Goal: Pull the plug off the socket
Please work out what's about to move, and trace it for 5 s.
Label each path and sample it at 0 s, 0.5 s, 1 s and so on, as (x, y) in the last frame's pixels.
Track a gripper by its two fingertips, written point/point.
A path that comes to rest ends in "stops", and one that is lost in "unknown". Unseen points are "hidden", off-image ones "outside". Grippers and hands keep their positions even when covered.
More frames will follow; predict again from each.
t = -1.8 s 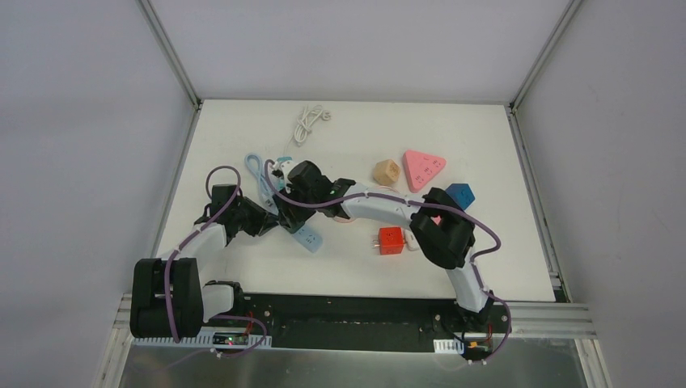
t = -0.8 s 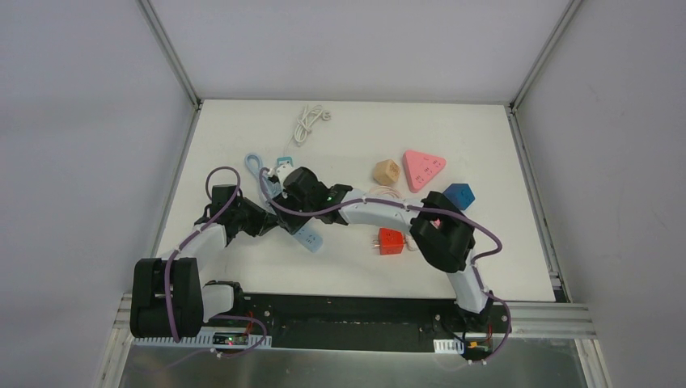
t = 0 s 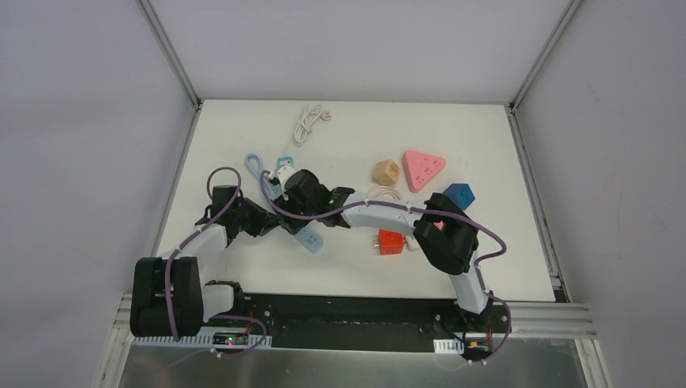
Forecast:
dark green cube plug: hidden (292, 219) (310, 184) (331, 161) (334, 167) (338, 170) hidden hidden (339, 170) stops
teal power strip: (287, 180) (287, 180) (287, 180) (287, 180) (287, 180) (287, 180) (287, 180) (287, 180) (289, 181) (303, 188) (310, 192)
robot's left gripper: (278, 222)/(279, 219) (278, 222)/(280, 220) (274, 230)/(281, 217) (256, 224)/(273, 203) (256, 234)/(274, 216) (257, 232)/(275, 215) (256, 232)/(274, 215) (256, 233)/(273, 217) (255, 233)/(273, 217) (264, 220)/(278, 204) (299, 200)/(304, 194)
robot's right gripper: (282, 224)/(295, 212) (282, 220)/(296, 209) (303, 180)/(320, 175) (324, 151)/(340, 154) (328, 163)/(342, 168) (332, 161)/(353, 167) (316, 157)/(340, 159) (283, 160)/(306, 159) (281, 171)/(299, 168) (299, 176)/(306, 175) (307, 186)/(317, 184)

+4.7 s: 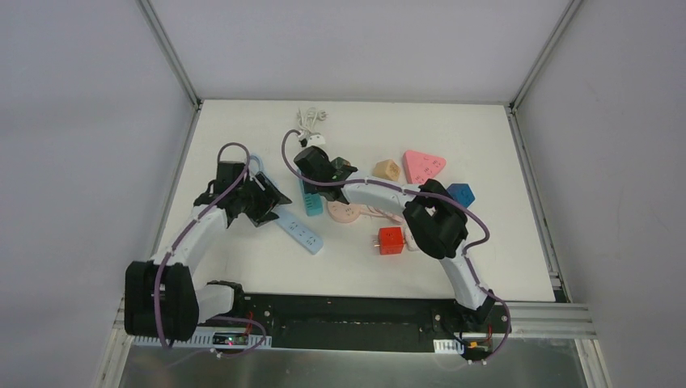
robot's left gripper: (280, 212)/(291, 199) (301, 198)/(306, 193) (307, 195)/(309, 193) (307, 198)/(309, 196) (307, 198)/(308, 197) (307, 199)/(308, 197) (308, 200)/(309, 199) (308, 200)/(309, 199) (307, 201)/(310, 198) (286, 196)/(307, 182) (256, 206)/(283, 194)
robot's right gripper: (307, 182)/(315, 180) (309, 187)/(316, 185) (310, 186)/(317, 185) (312, 188)/(319, 186) (311, 188)/(318, 185) (312, 187)/(319, 185) (313, 188)/(320, 186) (309, 182)/(316, 182) (327, 177)/(334, 177) (347, 216)/(354, 215) (344, 232)/(358, 231)

